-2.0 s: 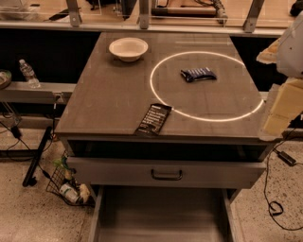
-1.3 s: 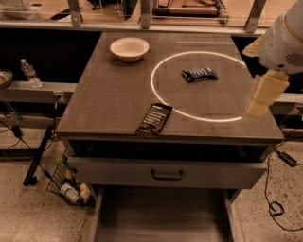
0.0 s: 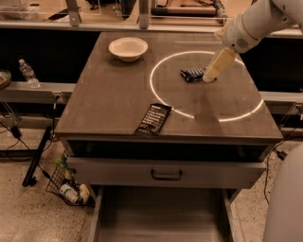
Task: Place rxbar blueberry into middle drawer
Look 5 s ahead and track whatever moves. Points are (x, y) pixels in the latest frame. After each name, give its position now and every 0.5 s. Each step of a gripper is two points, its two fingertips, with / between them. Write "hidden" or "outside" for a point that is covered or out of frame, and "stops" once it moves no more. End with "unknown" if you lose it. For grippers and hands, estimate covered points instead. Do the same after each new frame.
blue rxbar blueberry bar: (199, 74) (199, 74) (199, 74) (198, 74) (198, 74) (193, 70) (188, 66) (199, 37) (205, 28) (209, 34) (212, 55)
robot gripper with yellow fingers: (206, 79)/(214, 35) (198, 84)/(214, 49) (194, 84)/(212, 57) (191, 81)/(207, 61) (188, 78)/(203, 65) (192, 69)/(199, 60) (195, 60)/(196, 55) (205, 27)/(206, 22) (212, 15)/(213, 10) (216, 21)/(217, 15) (219, 43)/(219, 38)

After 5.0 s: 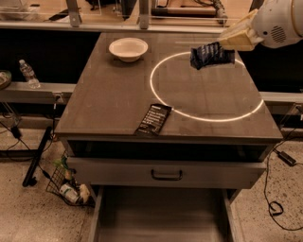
blue rxbar blueberry bar: (212, 55) (220, 63) (236, 86) (236, 94) (235, 119) (232, 141) (228, 169) (227, 173) (224, 184) (221, 207) (216, 220)
robot gripper with yellow fingers: (219, 43)/(219, 38) (227, 50)/(227, 45) (244, 72)/(244, 66) (244, 80)/(244, 75) (243, 106)/(243, 100) (240, 129)/(241, 123) (236, 160)/(237, 154) (235, 163)/(236, 158) (232, 175)/(233, 169) (229, 199)/(230, 194) (224, 214)/(224, 209)

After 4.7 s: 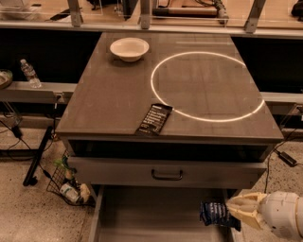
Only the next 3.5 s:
blue rxbar blueberry bar: (220, 215) (214, 223) (206, 225) (197, 225) (188, 224) (185, 222) stops
robot gripper with yellow fingers: (228, 207)/(229, 202) (221, 217)/(222, 212) (213, 220)/(214, 216) (204, 220)/(205, 216) (196, 220)/(196, 216) (187, 219)/(192, 211) (184, 225)/(201, 206) (186, 230)/(211, 203)

